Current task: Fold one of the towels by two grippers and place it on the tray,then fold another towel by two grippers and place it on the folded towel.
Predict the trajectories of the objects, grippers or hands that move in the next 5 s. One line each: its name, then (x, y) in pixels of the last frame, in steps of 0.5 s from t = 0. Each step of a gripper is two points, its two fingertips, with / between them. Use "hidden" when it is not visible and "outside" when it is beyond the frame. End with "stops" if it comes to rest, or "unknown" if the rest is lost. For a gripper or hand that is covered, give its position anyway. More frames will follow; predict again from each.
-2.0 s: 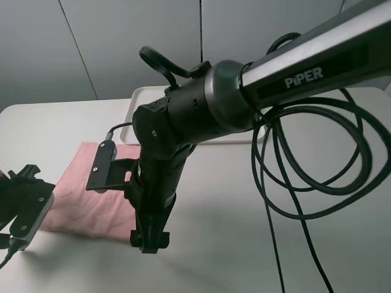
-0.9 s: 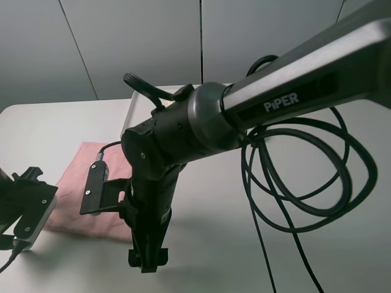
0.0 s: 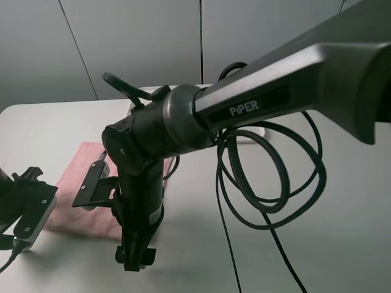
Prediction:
pink towel: (111, 192) (111, 192) (111, 193) (112, 194) (112, 194) (112, 194) (113, 193) (114, 189) (115, 176) (115, 170) (116, 166)
left gripper: (44, 204)/(32, 231) (44, 204)/(32, 231) (44, 204)/(32, 231) (44, 204)/(32, 231) (44, 204)/(33, 229) (45, 205)/(38, 222) (46, 206)/(43, 214) (46, 198)/(45, 201) (45, 179)/(44, 182) (49, 162)/(47, 165) (55, 149)/(54, 152)
right gripper: (139, 256)/(150, 217) (140, 257)/(151, 219) (141, 257)/(150, 221) (141, 250)/(148, 226) (143, 235)/(144, 231) (143, 235)/(144, 231) (143, 235)/(144, 231) (142, 226)/(144, 222) (144, 200)/(145, 197) (152, 180)/(154, 177) (158, 166)/(161, 164)

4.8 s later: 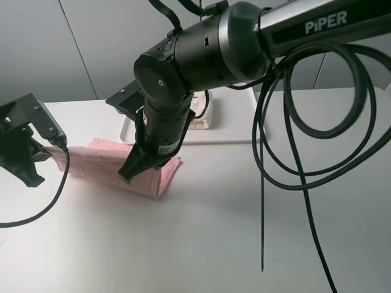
pink towel: (115, 167) (118, 165) (122, 165) (126, 168) stops
left gripper: (51, 151)/(50, 154) (62, 145)/(61, 148) (72, 137)/(69, 143) (76, 132)/(69, 144) (81, 157)/(65, 146) (81, 163)/(60, 155) (82, 167)/(59, 161) stops
right gripper: (156, 168)/(159, 165) (161, 163)/(163, 161) (161, 163)/(173, 154) (157, 172)/(196, 143) (171, 177)/(207, 152) (175, 186)/(211, 161) (173, 188)/(211, 165) (172, 183)/(212, 165) (166, 164)/(210, 160) (160, 163)/(203, 164) (152, 166)/(194, 168)

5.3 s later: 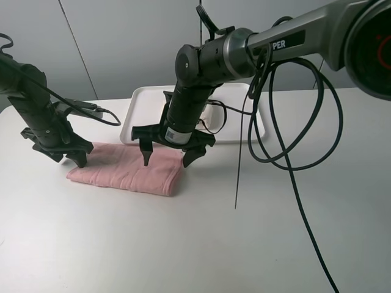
pink towel: (126, 168) (126, 168) (126, 168) (126, 168) (125, 168) (123, 168) (110, 167) (103, 165) stops
left gripper: (82, 167)/(59, 162) (82, 167)/(59, 162) (82, 167)/(59, 162) (82, 167)/(59, 162) (82, 167)/(59, 162) (82, 167)/(59, 162) (82, 168)/(59, 163) (82, 167)/(59, 162) (82, 168)/(60, 163) (83, 167)/(61, 163) (89, 157)/(67, 156)
right gripper: (146, 166)/(185, 167) (150, 175)/(185, 174) (155, 176)/(178, 175) (153, 178)/(183, 175) (164, 177)/(174, 175) (164, 174)/(170, 172) (132, 162)/(138, 160) (105, 153)/(111, 154) (94, 153)/(100, 155) (96, 149)/(101, 151) (96, 149)/(102, 151)

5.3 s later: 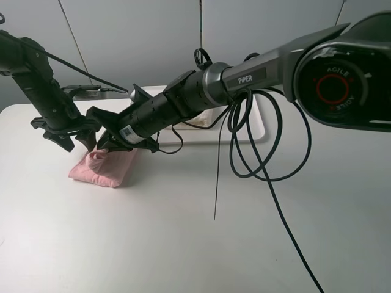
pink towel: (104, 164) (102, 163) (99, 160) (98, 160) (97, 160) (97, 159) (96, 160) (94, 161) (95, 163) (103, 169) (115, 167)
left gripper: (92, 151)/(70, 152) (93, 131)/(70, 130) (93, 118)/(68, 118) (93, 117)/(69, 117) stops
right gripper: (97, 148)/(102, 151) (96, 146)/(101, 149) (87, 141)/(92, 144) (91, 145)/(102, 150) (99, 149)/(117, 156) (108, 152)/(133, 163) (107, 155)/(130, 165) (105, 158)/(122, 166) (105, 161)/(117, 166) (115, 163)/(123, 164) (127, 158)/(133, 156)

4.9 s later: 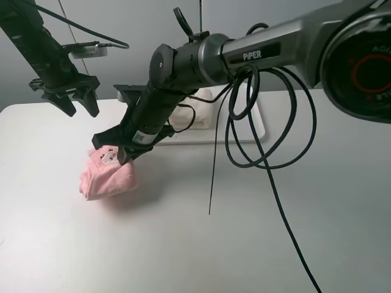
pink towel: (108, 173) (135, 146) (134, 115) (147, 88) (163, 74) (177, 93) (182, 96) stops
left gripper: (95, 117)/(71, 117) (95, 118)/(71, 117) (94, 118)/(71, 117) (94, 119)/(71, 118) (94, 119)/(70, 118) (94, 119)/(70, 119) (95, 119)/(71, 119) (96, 118)/(72, 118) (83, 105)/(58, 103) (48, 112)/(10, 106) outside
right gripper: (122, 164)/(127, 162) (146, 138)/(151, 136) (145, 110)/(150, 109) (156, 84)/(161, 84) (170, 70)/(176, 70) (183, 89)/(191, 91) (191, 94)/(209, 100) (205, 86)/(237, 84) (238, 80)/(278, 70) (300, 120)/(350, 105) (390, 178)/(390, 168)

